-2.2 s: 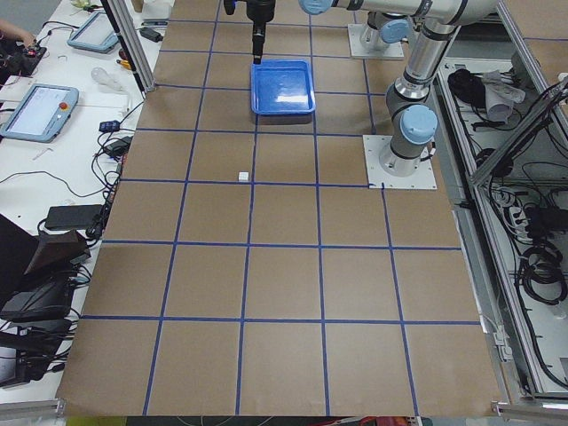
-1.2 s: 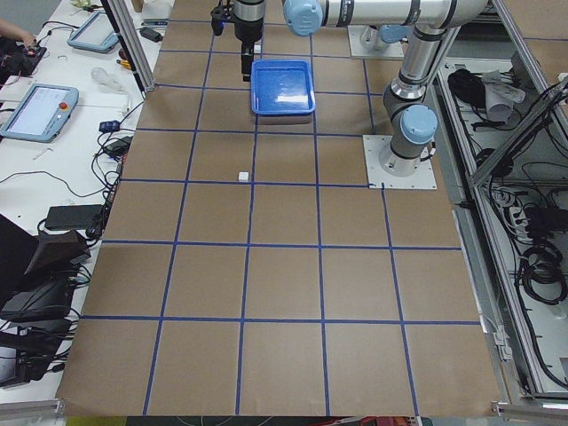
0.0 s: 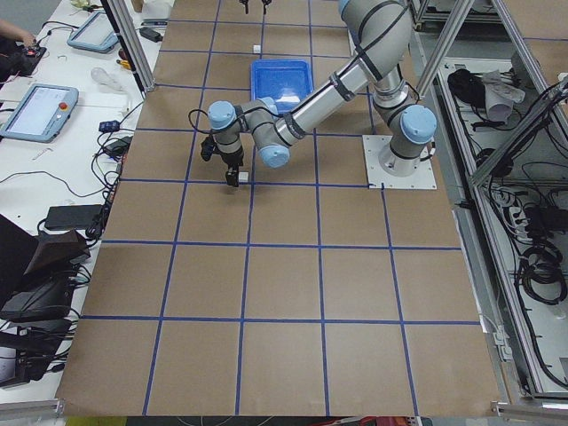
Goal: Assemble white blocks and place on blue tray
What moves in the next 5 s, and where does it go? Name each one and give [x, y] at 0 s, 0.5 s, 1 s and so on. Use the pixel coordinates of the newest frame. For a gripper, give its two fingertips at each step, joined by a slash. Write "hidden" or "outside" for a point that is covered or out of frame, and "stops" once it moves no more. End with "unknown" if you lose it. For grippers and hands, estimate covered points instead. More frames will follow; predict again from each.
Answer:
white block: [243, 177] [244, 177] [246, 157] [249, 136] [254, 116] [267, 100] [281, 85] [285, 89] stops
robot's left gripper: [236, 186]/[241, 167] [241, 185]/[244, 173] [242, 183]/[244, 175] [241, 157]/[242, 150] [251, 122]/[250, 115] [268, 94]/[267, 87] [278, 90]/[277, 84] [283, 94]/[282, 88] [285, 95]/[284, 86] [277, 92]/[276, 77] [276, 101]/[276, 84]
robot's right gripper: [265, 14]/[248, 13] [261, 34]/[245, 34] [263, 45]/[247, 46] [264, 46]/[248, 47] [265, 48]/[250, 49] [264, 45]/[248, 45] [266, 48]/[252, 49] [267, 50]/[254, 51] [263, 51]/[256, 51] [263, 47]/[256, 47] [268, 49]/[261, 50]

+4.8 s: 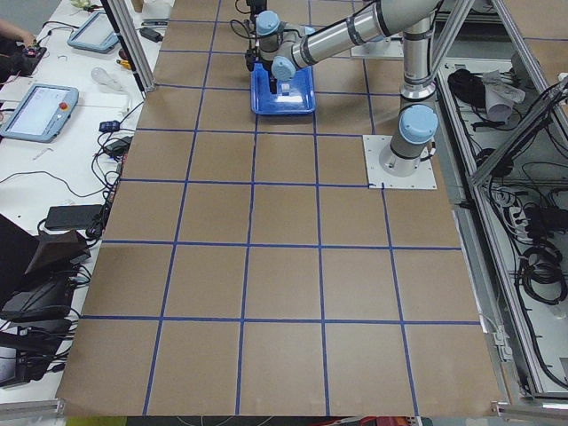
robot's left gripper: [275, 96]/[274, 79] [277, 100]/[277, 87] [281, 92]/[281, 91] stops
robot's right gripper: [264, 47]/[257, 47] [275, 53]/[267, 54] [288, 63]/[280, 64] [287, 72]/[280, 74] [284, 83]/[277, 84] [284, 83]/[277, 84] [284, 80]/[276, 81] [289, 82]/[281, 83] stops

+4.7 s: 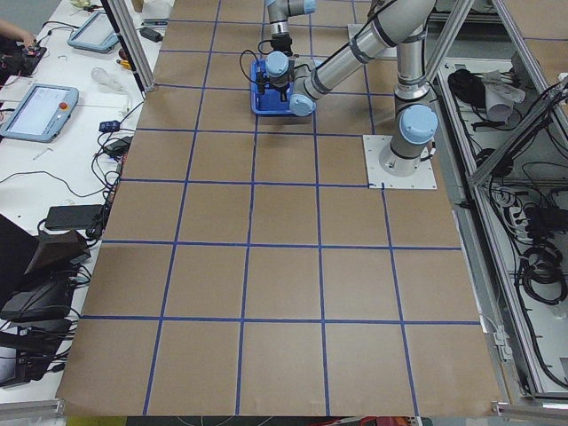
robot's left gripper: [284, 94]/[284, 94] [284, 94]/[284, 94] [284, 92]/[284, 92] [285, 92]/[285, 92] [285, 92]/[285, 92] [284, 92]/[284, 92] [285, 92]/[285, 92] [285, 93]/[285, 93] [285, 94]/[285, 94] [285, 93]/[285, 93] [271, 89]/[271, 89]
robot's right gripper: [290, 83]/[282, 84] [290, 83]/[282, 84] [289, 83]/[282, 84] [289, 83]/[282, 84] [289, 83]/[282, 84] [291, 83]/[279, 84] [290, 74]/[271, 75] [284, 56]/[265, 53] [280, 30]/[265, 24] [275, 7]/outside outside

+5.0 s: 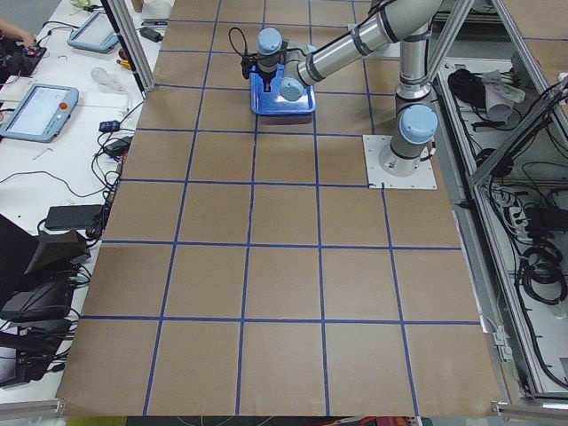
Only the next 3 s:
robot's left gripper: [270, 89]/[270, 89] [260, 85]/[260, 84] [257, 79]/[258, 77] [260, 81]/[261, 74] [270, 71]/[275, 53] [272, 66]/[278, 49] [271, 73]/[275, 55]

